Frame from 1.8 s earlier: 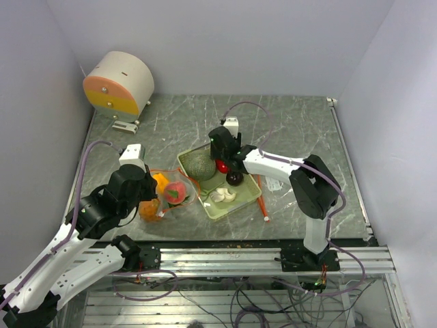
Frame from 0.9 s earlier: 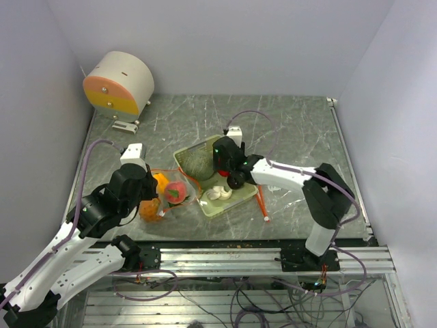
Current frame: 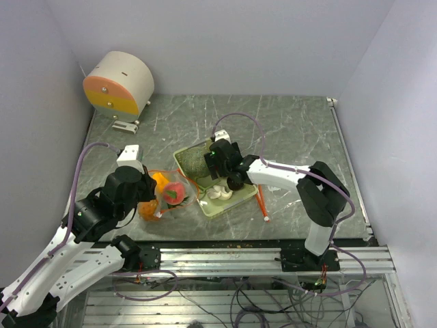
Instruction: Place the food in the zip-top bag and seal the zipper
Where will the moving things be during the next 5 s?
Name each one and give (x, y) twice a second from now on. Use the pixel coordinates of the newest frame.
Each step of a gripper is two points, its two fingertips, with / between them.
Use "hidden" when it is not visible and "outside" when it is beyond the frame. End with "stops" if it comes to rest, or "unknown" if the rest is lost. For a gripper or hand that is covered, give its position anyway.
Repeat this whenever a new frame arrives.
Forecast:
red-yellow mango: hidden (216, 155) (219, 150) (216, 157) (196, 194) (187, 185) (182, 185) (179, 190) (181, 193) (181, 190) (180, 188)
orange toy pineapple: (150, 208) (150, 208) (150, 208) (151, 207) (153, 206) (157, 204) (158, 206) (156, 206) (158, 207) (165, 209) (165, 208)
pink peach: (174, 193) (174, 193) (174, 193) (174, 193) (175, 192) (175, 190) (173, 186) (171, 182) stops
robot's left gripper: (155, 181)/(155, 181) (156, 182)/(156, 182) (156, 182)/(156, 182) (156, 182)/(156, 182) (160, 177)/(160, 177) (166, 177)/(166, 177) (165, 180)/(165, 180) (166, 180)/(166, 180) (169, 181)/(169, 181) (173, 182)/(173, 182) (173, 182)/(173, 182)
robot's right gripper: (214, 171)/(232, 164) (216, 169)/(231, 164) (222, 169)/(233, 166) (222, 165)/(233, 161) (204, 208)/(210, 197) (194, 201)/(203, 192) (185, 199)/(195, 189) (181, 205)/(197, 189) (180, 212)/(193, 190) (170, 223)/(179, 205) (167, 209)/(171, 204)

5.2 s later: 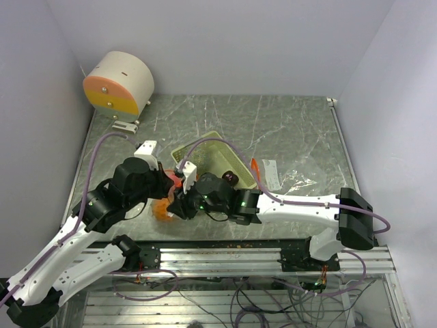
red-yellow mango: (179, 187) (182, 177) (185, 167) (187, 167) (192, 169) (194, 170) (195, 172) (197, 174) (200, 177) (206, 186) (210, 195)
clear zip-top bag with orange zipper: (171, 193) (175, 187) (178, 180) (178, 179) (180, 179) (180, 181) (180, 183) (182, 185) (186, 189) (193, 197) (198, 208)
orange toy pineapple: (165, 208) (165, 201) (166, 194) (163, 194) (163, 192) (162, 195) (161, 198) (163, 201) (166, 206) (170, 213) (175, 220)
pink peach: (173, 179) (172, 175) (171, 171) (173, 170) (176, 170) (177, 171) (177, 174) (179, 177) (182, 183) (188, 191) (193, 200)
yellow bell pepper: hidden hidden hidden hidden (184, 195) (184, 196) (186, 198) (187, 202) (190, 207) (194, 217) (199, 226)
robot's left gripper: (173, 182)/(173, 182) (155, 178)/(177, 182) (146, 171)/(162, 177) (154, 159)/(176, 174) (155, 155)/(177, 174) (158, 156)/(177, 177) (166, 158)/(181, 176) (174, 165)/(178, 170) (182, 173)/(182, 173) (192, 192)/(192, 192) (196, 199)/(196, 199)
robot's right gripper: (167, 208)/(170, 205) (177, 196)/(177, 196) (185, 164)/(186, 164) (176, 156)/(176, 155) (174, 154)/(175, 154) (171, 156)/(172, 156) (169, 160)/(169, 160) (171, 157)/(172, 157) (182, 160)/(188, 156) (206, 186)/(211, 166) (199, 198)/(199, 177)

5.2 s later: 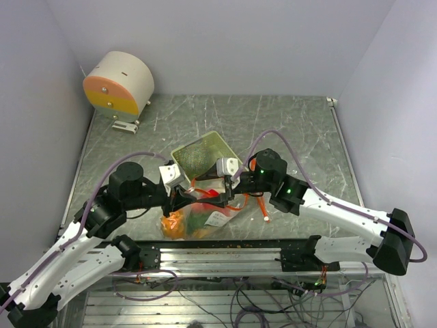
red-yellow mango: (212, 199) (210, 196) (208, 193) (207, 193) (207, 195) (207, 195) (207, 195) (206, 196) (206, 195) (203, 187) (200, 183)
clear zip-top bag with orange zipper: (200, 213) (199, 213) (199, 213) (198, 213) (196, 213) (195, 214) (195, 215) (194, 216) (194, 215) (192, 208) (189, 201)
orange toy pineapple: (177, 223) (181, 227) (186, 230) (185, 230) (183, 228) (181, 229) (180, 229) (180, 229) (179, 228) (173, 220) (170, 215)
pink peach: (195, 204) (196, 204) (197, 204) (196, 204) (194, 204) (193, 204) (192, 204) (192, 204) (191, 203) (188, 195) (185, 190)
yellow bell pepper: (201, 231) (205, 230) (209, 228) (208, 228) (206, 228) (205, 229) (205, 229) (204, 229) (204, 228) (199, 221) (197, 215)
robot's left gripper: (196, 200)/(196, 200) (195, 198)/(196, 202) (187, 182)/(196, 208) (199, 192)/(201, 199) (200, 196)/(200, 196) (194, 199)/(194, 199) (193, 200)/(193, 200) (193, 199)/(193, 199) (191, 199)/(191, 199) (185, 195)/(185, 195) (173, 186)/(173, 186)
robot's right gripper: (196, 200)/(195, 180) (197, 195)/(197, 193) (202, 199)/(202, 197) (201, 198)/(201, 196) (201, 194)/(201, 193) (203, 199)/(202, 178) (191, 200)/(187, 184) (186, 197)/(184, 191) (185, 192)/(185, 190) (200, 183)/(200, 182) (216, 175)/(216, 174)

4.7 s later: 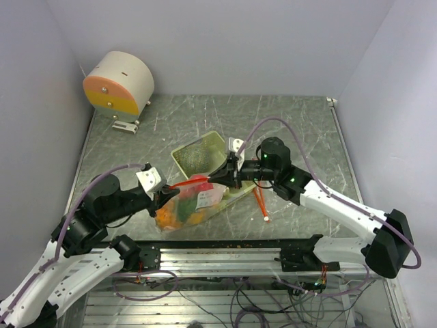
red-yellow mango: (201, 184) (199, 182) (182, 175) (150, 160) (131, 152) hidden hidden hidden hidden hidden hidden
clear zip-top bag with orange zipper: (190, 204) (187, 199) (173, 192) (148, 184) (138, 181) (140, 186) stops
orange toy pineapple: (170, 216) (169, 214) (158, 211) (141, 202) (145, 196) (153, 205) stops
pink peach: (186, 191) (185, 188) (169, 183) (145, 177) hidden hidden hidden hidden hidden hidden hidden
yellow bell pepper: (197, 217) (197, 214) (185, 207) (167, 200) hidden hidden hidden hidden hidden hidden hidden
robot's left gripper: (180, 190)/(180, 190) (170, 183)/(170, 183) (164, 181)/(164, 181) (133, 157)/(133, 157) (125, 152)/(130, 151) (134, 152)/(160, 147) (146, 150)/(172, 152) (146, 151)/(171, 153) (147, 153)/(172, 156) (150, 154)/(175, 157) (149, 155)/(174, 159)
robot's right gripper: (208, 178)/(209, 176) (219, 171)/(219, 169) (224, 164)/(225, 162) (224, 161)/(241, 149) (246, 152)/(269, 155) (265, 170)/(289, 178) (263, 189)/(282, 194) (262, 192)/(281, 194) (259, 190)/(278, 191) (256, 188)/(279, 189) (268, 190)/(276, 190)

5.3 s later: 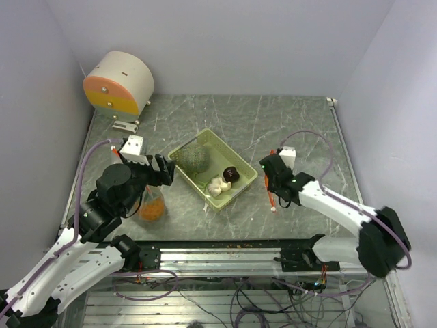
clear zip-top bag with orange zipper: (298, 178) (280, 157) (262, 156) (254, 158) (253, 154) (235, 145) (207, 145) (172, 152) (155, 157) (164, 157) (169, 158)
robot's left gripper: (152, 156)/(175, 160) (197, 157)/(212, 163) (223, 158)/(237, 166) (229, 158)/(239, 161) (236, 158)/(236, 158) (218, 151)/(218, 151) (180, 153)/(180, 153) (146, 156)/(146, 156) (157, 161)/(157, 161) (163, 160)/(163, 160) (164, 164)/(164, 164)
robot's right gripper: (275, 183)/(276, 184) (263, 163)/(264, 164) (248, 163)/(249, 163) (242, 167)/(243, 166) (252, 158)/(253, 158) (269, 156)/(270, 156) (229, 159)/(251, 155) (224, 165)/(245, 155) (192, 165)/(215, 152) (173, 165)/(197, 151) (180, 151)/(209, 145)

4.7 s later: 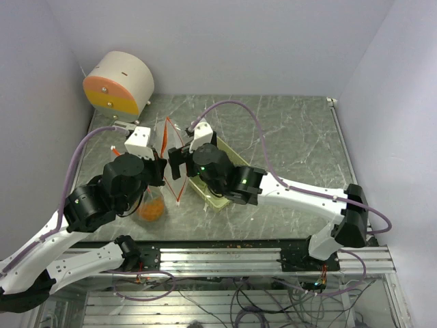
clear zip-top bag with orange zipper: (138, 186) (138, 186) (131, 192) (113, 210) (102, 224) stops
clear zip-top bag with orange zipper: (169, 157) (168, 159) (166, 164) (171, 173) (168, 172) (160, 176) (158, 177) (158, 178) (159, 178) (162, 178) (166, 178)
dark purple plum: hidden hidden (231, 175) hidden (231, 175) (231, 175) (231, 175) (231, 175) hidden hidden (189, 184)
orange toy pineapple: (151, 207) (151, 207) (147, 209) (137, 216) (130, 222) stops
robot's left gripper: (166, 160)/(166, 160) (144, 165)/(144, 165) (132, 166)/(132, 166) (152, 168)/(152, 168) (146, 163)/(146, 163) (133, 165)/(133, 165) (130, 167)/(130, 167) (134, 169)/(134, 169) (136, 169)/(136, 169) (139, 169)/(139, 169) (144, 170)/(144, 170)
robot's right gripper: (169, 160)/(196, 148) (205, 145)/(233, 143) (184, 160)/(207, 151) (182, 167)/(204, 155) (208, 154)/(233, 146) (209, 163)/(233, 158) (212, 163)/(235, 159) (219, 177)/(242, 173) (226, 174)/(236, 173) (223, 164)/(234, 161) (190, 194)/(197, 184)

